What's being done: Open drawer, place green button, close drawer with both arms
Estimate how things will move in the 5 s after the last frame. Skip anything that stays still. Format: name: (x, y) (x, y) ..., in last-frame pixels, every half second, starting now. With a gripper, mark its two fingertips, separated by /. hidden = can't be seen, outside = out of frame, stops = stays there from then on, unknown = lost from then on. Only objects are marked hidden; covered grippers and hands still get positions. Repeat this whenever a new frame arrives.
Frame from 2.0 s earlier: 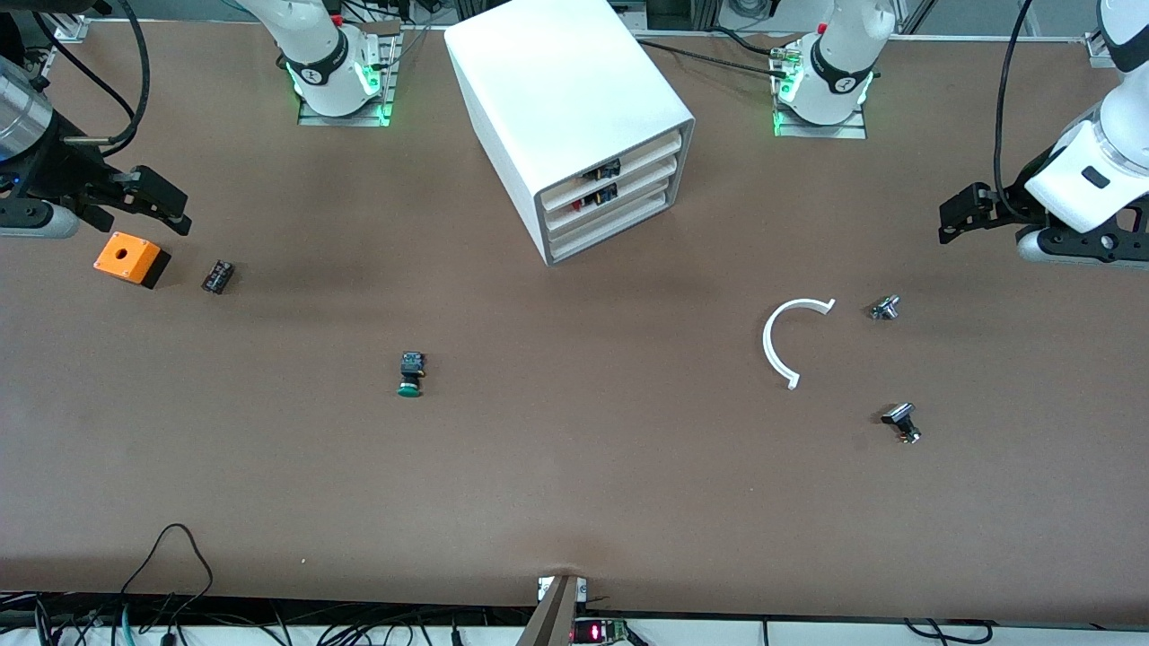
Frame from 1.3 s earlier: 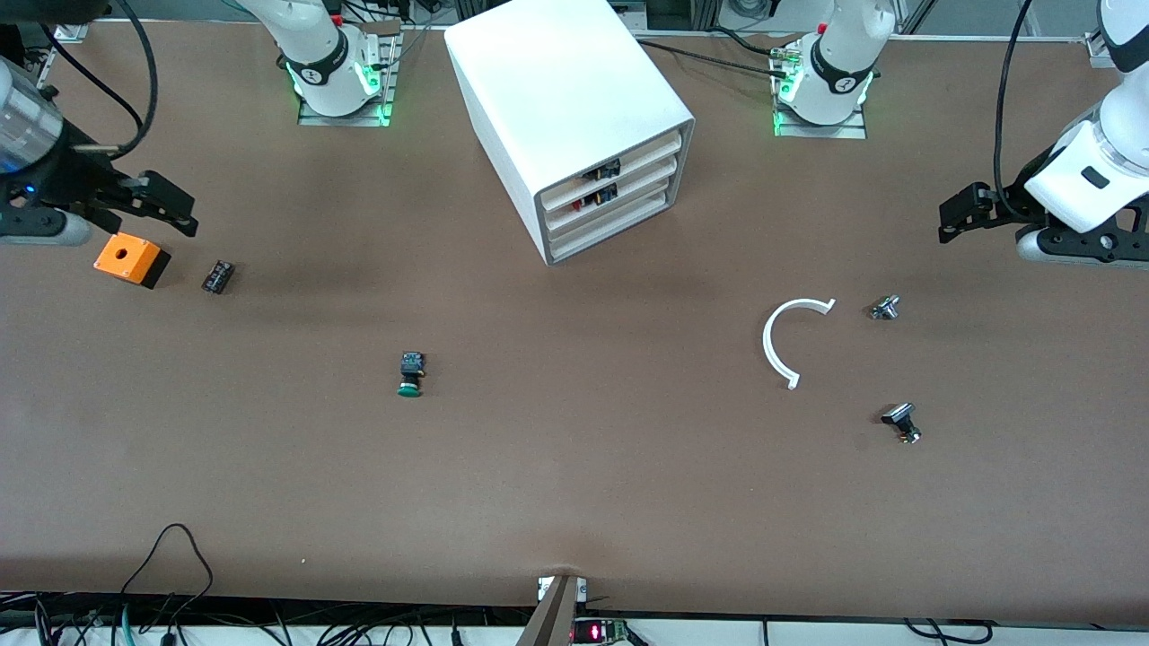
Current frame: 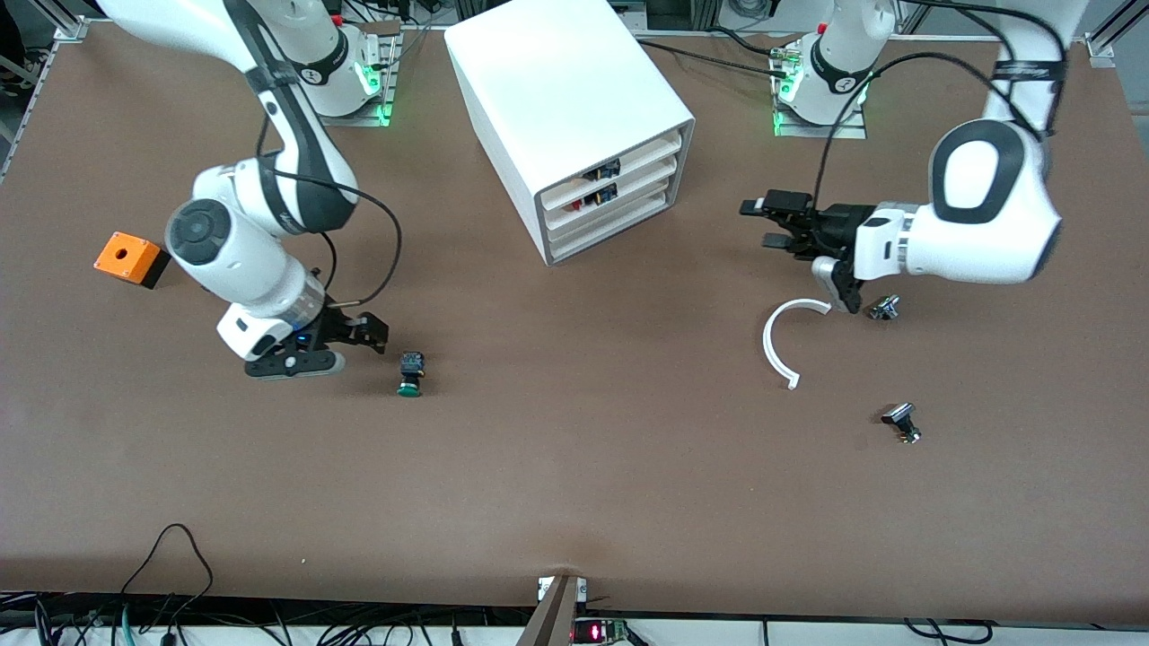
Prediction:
green push button: (411, 373) (411, 373) (411, 373) (410, 374) (403, 374) (392, 368) (422, 354) (488, 333) (582, 306) (607, 293) (631, 281)
white drawer: (587, 185) (587, 185) (587, 185) (587, 185) (587, 185) (587, 185) (591, 190) (620, 230) (630, 242) stops
robot's left gripper: (741, 209)/(761, 239) (696, 223)/(702, 247) (661, 217)/(663, 231) (649, 207)/(651, 220) (630, 197)/(631, 208) (627, 198)/(627, 202) (637, 217)/(638, 220) (671, 255)/(672, 259) (688, 269)/(693, 278) (723, 276)/(737, 289) (785, 260)/(825, 266)
robot's right gripper: (326, 354)/(378, 349) (382, 371)/(428, 364) (393, 371)/(427, 367) (403, 369)/(423, 367) (395, 359)/(416, 360) (387, 347)/(410, 354) (424, 335)/(446, 347) (497, 312)/(516, 329) (589, 290)/(604, 308) (642, 268)/(652, 287) (648, 267)/(656, 286)

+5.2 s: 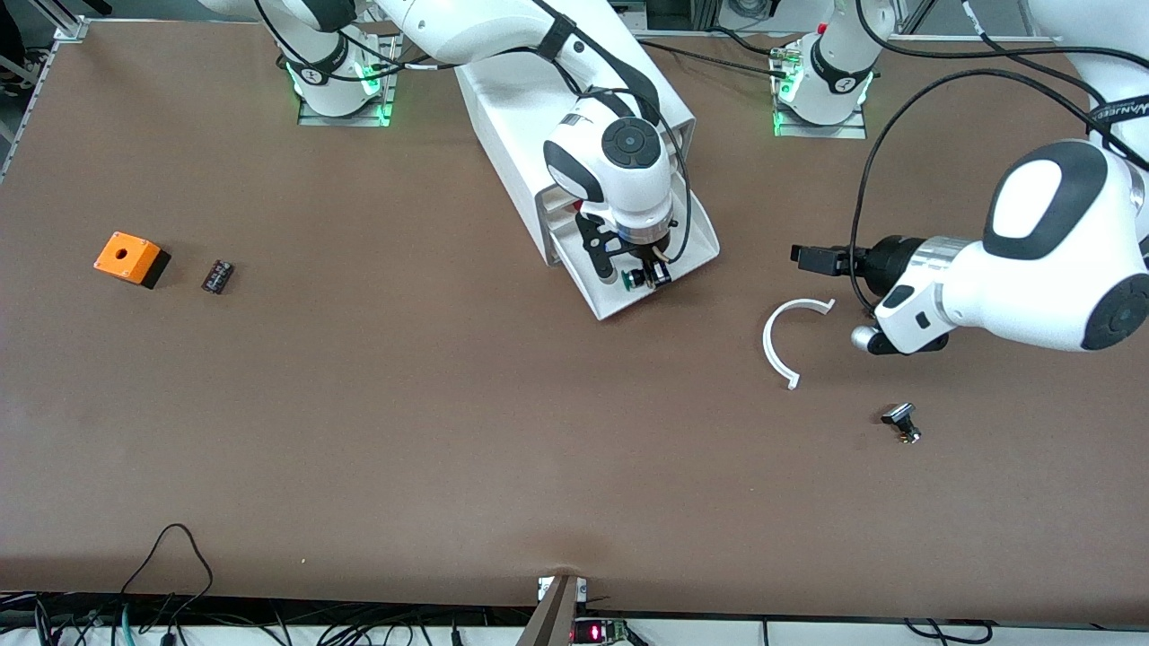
green push button: (641, 276) (643, 276) (644, 276) (644, 276) (644, 276) (644, 276) (641, 271) (625, 248) (609, 225) (601, 212) (601, 212)
white drawer: (630, 242) (630, 242) (630, 242) (630, 242) (630, 242) (630, 242) (626, 237) (610, 216) (595, 194) (587, 185) (587, 185)
robot's left gripper: (794, 252)/(843, 252) (821, 244)/(885, 240) (810, 304)/(871, 295) (740, 337)/(787, 320) (675, 326)/(714, 307) (658, 318)/(696, 299) (640, 302)/(679, 284) (617, 276)/(656, 259) (603, 254)/(642, 240) (593, 240)/(633, 227) (591, 236)/(631, 224)
robot's right gripper: (648, 265)/(656, 284) (632, 261)/(651, 301) (544, 294)/(584, 331) (406, 324)/(454, 356) (280, 331)/(337, 349) (173, 293)/(235, 302) (128, 226)/(197, 232) (122, 197)/(192, 203) stops

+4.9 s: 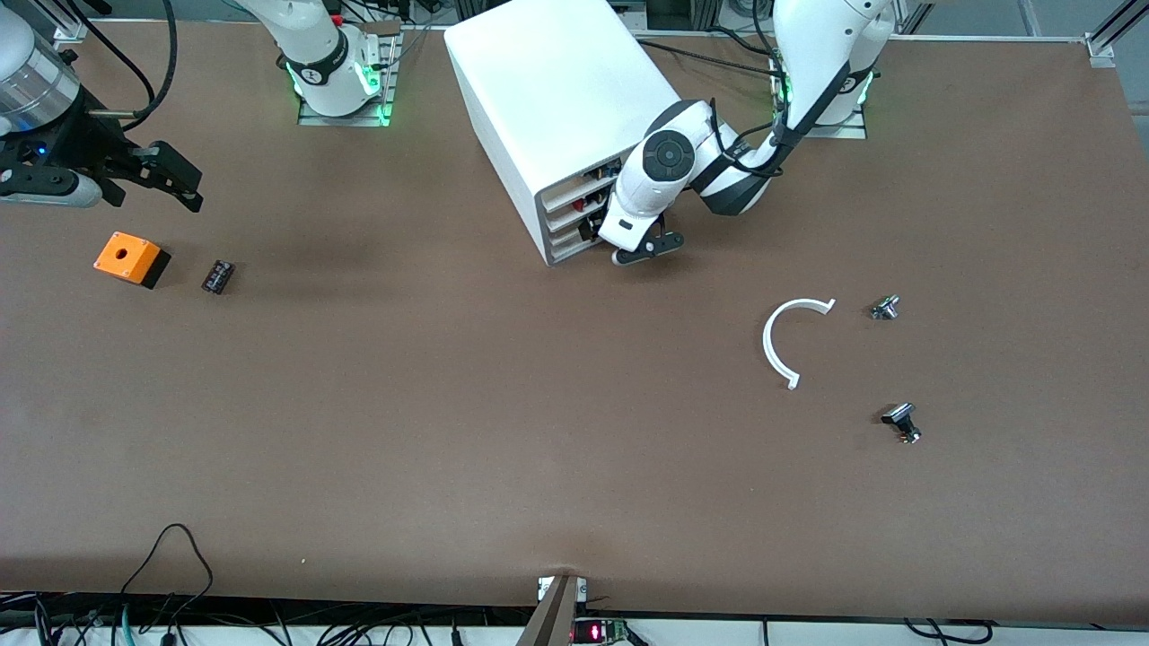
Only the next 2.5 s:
robot's left gripper: (591, 236)/(631, 224) (594, 244)/(635, 231) (678, 285)/(727, 275) (796, 290)/(858, 289) (886, 263)/(959, 271) (942, 239)/(1018, 245)

